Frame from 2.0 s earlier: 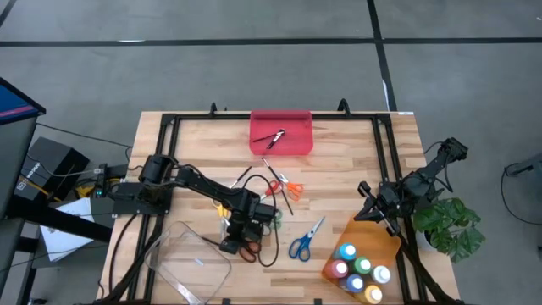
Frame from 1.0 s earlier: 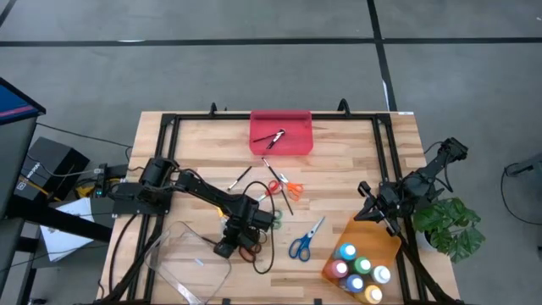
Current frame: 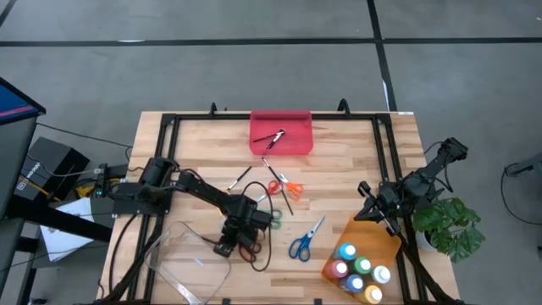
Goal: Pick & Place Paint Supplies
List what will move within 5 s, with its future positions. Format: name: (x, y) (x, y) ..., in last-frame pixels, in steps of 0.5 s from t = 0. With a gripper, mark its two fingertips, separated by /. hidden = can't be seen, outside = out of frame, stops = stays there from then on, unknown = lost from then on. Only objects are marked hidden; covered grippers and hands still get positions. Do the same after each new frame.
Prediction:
black paintbrush: (218, 243) (217, 230) (218, 230) (220, 230) (220, 230) (220, 230) (220, 230) (220, 230) (220, 230) (218, 230) (236, 212)
yellow scissors: (223, 212) (224, 202) (224, 201) (224, 200) (224, 200) (224, 199) (224, 198) (224, 197) (226, 200) stops
robot's left gripper: (227, 249)/(227, 249) (230, 232)/(230, 232) (238, 211)/(238, 211) (235, 178)/(237, 179) (234, 194)/(241, 201) (225, 209)/(233, 218) (229, 213)/(236, 223) (223, 218)/(229, 227) (225, 220)/(228, 225) (229, 221)/(229, 221) (240, 206)/(240, 206)

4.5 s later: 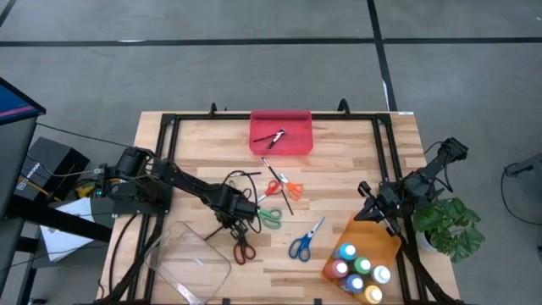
black paintbrush: (218, 230) (236, 212) (254, 194) (251, 173) (247, 152) (247, 137) (252, 131) (258, 125) (269, 123) (288, 127) (288, 126)
robot's left gripper: (229, 221)/(229, 221) (240, 206)/(240, 206) (258, 182)/(258, 182) (265, 159)/(265, 159) (251, 134)/(251, 134) (229, 122)/(229, 122) (248, 128)/(248, 128) (260, 117)/(260, 117) (259, 109)/(259, 109) (265, 113)/(265, 113) (252, 140)/(252, 140)

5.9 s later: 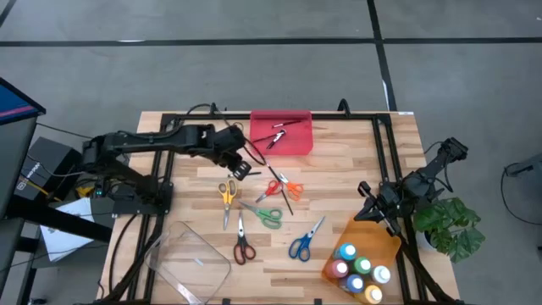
black paintbrush: (244, 175) (244, 175) (244, 175) (244, 175) (244, 175) (244, 175) (244, 175) (244, 175) (244, 177) (250, 174) (261, 167)
robot's left gripper: (242, 162)/(242, 162) (252, 165)/(252, 165) (258, 153)/(258, 154) (258, 163)/(258, 163) (251, 172)/(252, 174) (250, 165)/(254, 175) (249, 163)/(253, 174) (247, 171)/(250, 181) (249, 177)/(249, 178) (252, 175)/(252, 175) (259, 147)/(259, 147)

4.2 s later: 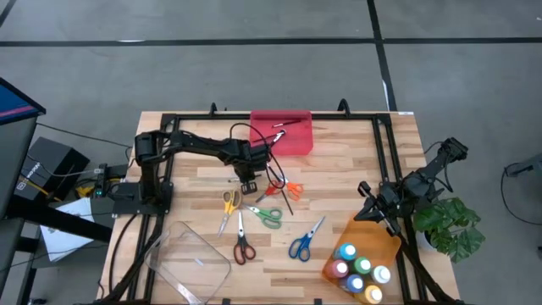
black paintbrush: (244, 178) (255, 171) (266, 165) hidden hidden hidden hidden hidden hidden hidden hidden
robot's left gripper: (249, 177)/(250, 178) (255, 166)/(255, 166) (249, 134)/(249, 134) (257, 144)/(257, 144) (273, 173)/(274, 173) (285, 164)/(286, 171) (283, 169)/(284, 172) (270, 174)/(270, 174) (269, 167)/(269, 167) (282, 164)/(282, 164) (279, 162)/(279, 162)

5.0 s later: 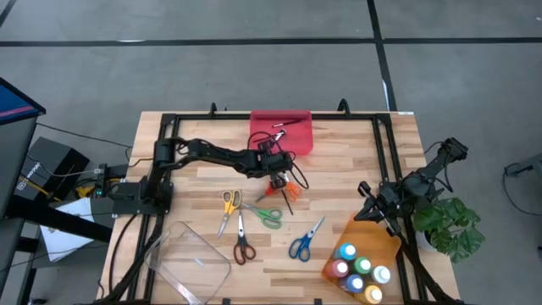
black paintbrush: hidden hidden hidden hidden (258, 191) (259, 191) (269, 188) stops
robot's left gripper: (279, 162)/(279, 162) (276, 159)/(276, 159) (276, 159)/(276, 159) (272, 174)/(272, 174) (267, 176)/(267, 176) (261, 179)/(263, 181) (253, 185)/(259, 193) (253, 182)/(258, 190) (249, 181)/(254, 190) (241, 182)/(245, 188) (238, 182)/(241, 186)

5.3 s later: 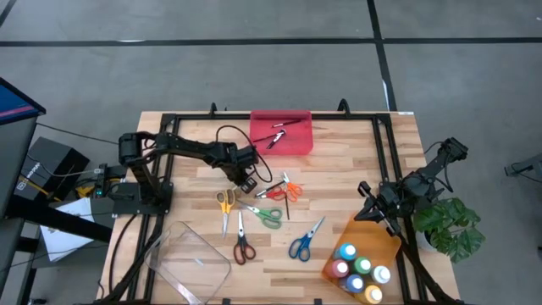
robot's left gripper: (239, 184)/(240, 184) (250, 177)/(250, 177) (249, 162)/(249, 162) (239, 171)/(240, 171) (244, 164)/(248, 168) (241, 165)/(247, 172) (243, 162)/(248, 169) (244, 172)/(247, 176) (247, 175)/(247, 175) (253, 174)/(253, 174) (261, 162)/(261, 162)

